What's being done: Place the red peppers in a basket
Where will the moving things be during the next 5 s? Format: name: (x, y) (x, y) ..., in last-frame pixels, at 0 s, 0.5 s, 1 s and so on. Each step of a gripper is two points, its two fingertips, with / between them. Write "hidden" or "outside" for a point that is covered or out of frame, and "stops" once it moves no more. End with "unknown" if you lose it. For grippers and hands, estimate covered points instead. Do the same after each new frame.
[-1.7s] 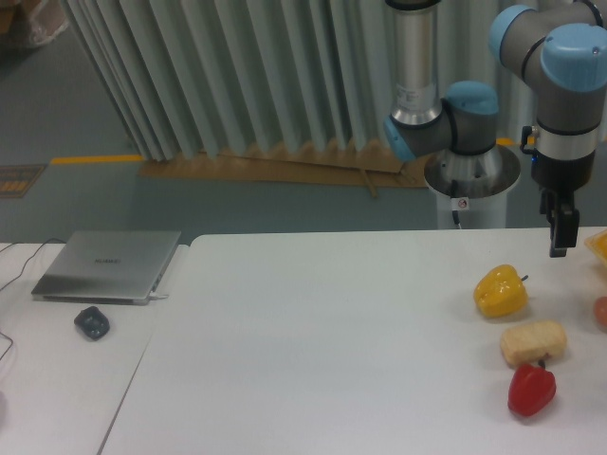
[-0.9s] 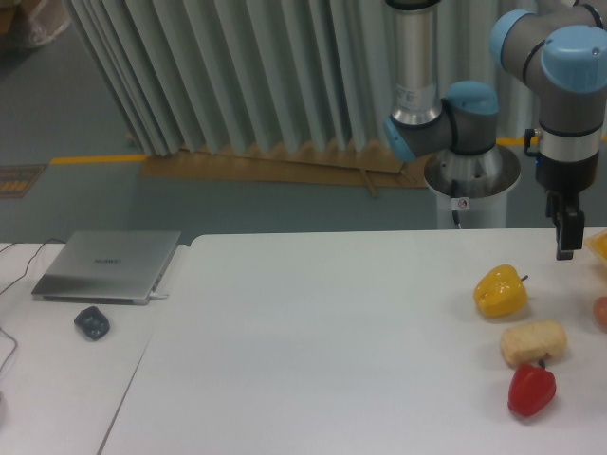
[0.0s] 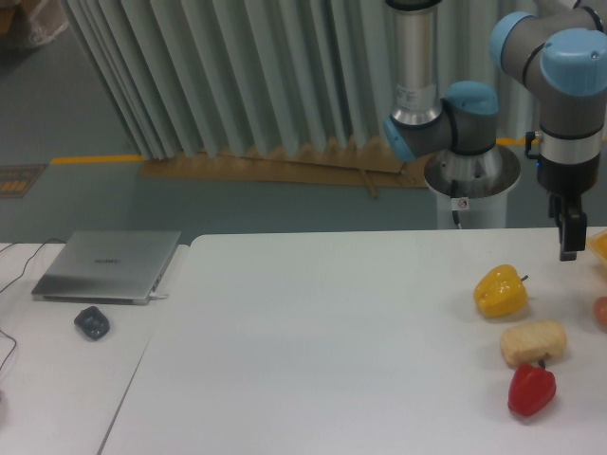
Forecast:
gripper: (564, 260)/(553, 220) (573, 263)/(562, 221) (563, 274)/(549, 232) (575, 295)/(553, 254) (586, 314)/(551, 276) (573, 320)/(529, 287) (558, 335)/(511, 304) (564, 340)/(514, 311) (568, 341)/(519, 312) (563, 352)/(513, 323) (547, 365)/(499, 335)

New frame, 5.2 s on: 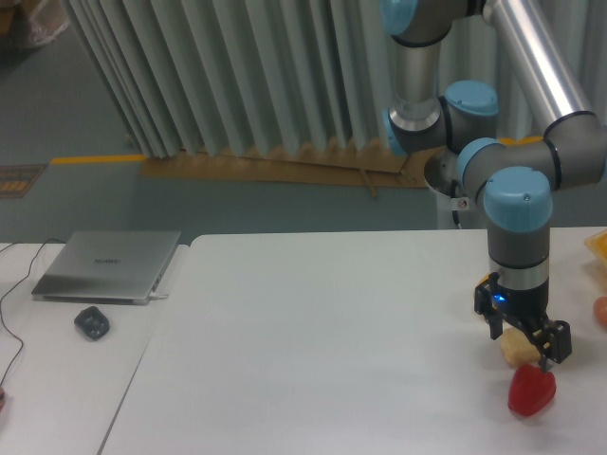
gripper: (544, 370)/(496, 339) (556, 378)/(506, 346) (564, 384)/(515, 352) (565, 392)/(517, 359) (565, 396)/(517, 362) (565, 399)/(518, 364) (564, 400)/(517, 365) (563, 403)/(516, 368) (561, 406)/(516, 371) (553, 405)/(520, 379) (550, 403)/(522, 381)

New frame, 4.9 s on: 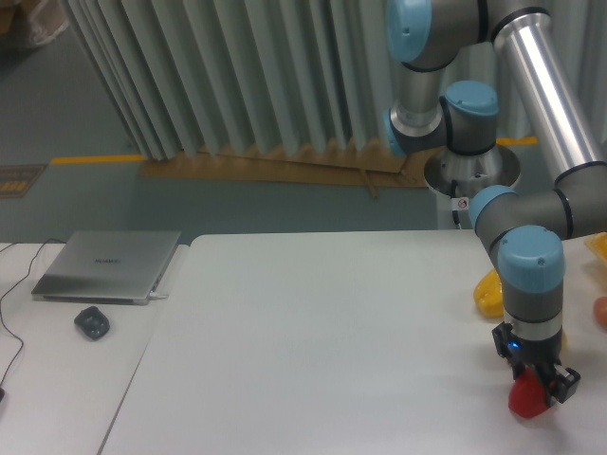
red bell pepper: (532, 391) (533, 388) (530, 368) (530, 349) (537, 330) (543, 312) (560, 295) (589, 281) (605, 270) hidden hidden
gripper: (550, 403)/(522, 381) (552, 400)/(523, 378) (551, 384)/(522, 362) (547, 360)/(521, 337) (548, 347)/(523, 323) (550, 325)/(528, 300) (579, 310)/(562, 284) outside/(593, 270) outside outside outside

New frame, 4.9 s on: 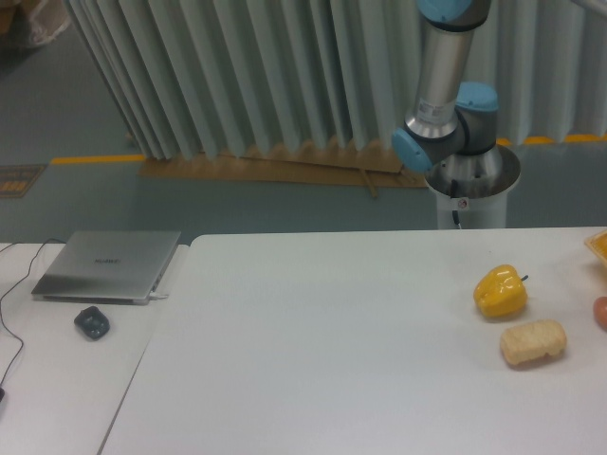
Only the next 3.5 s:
gripper: outside outside outside outside outside outside outside (604, 317)/(572, 277)

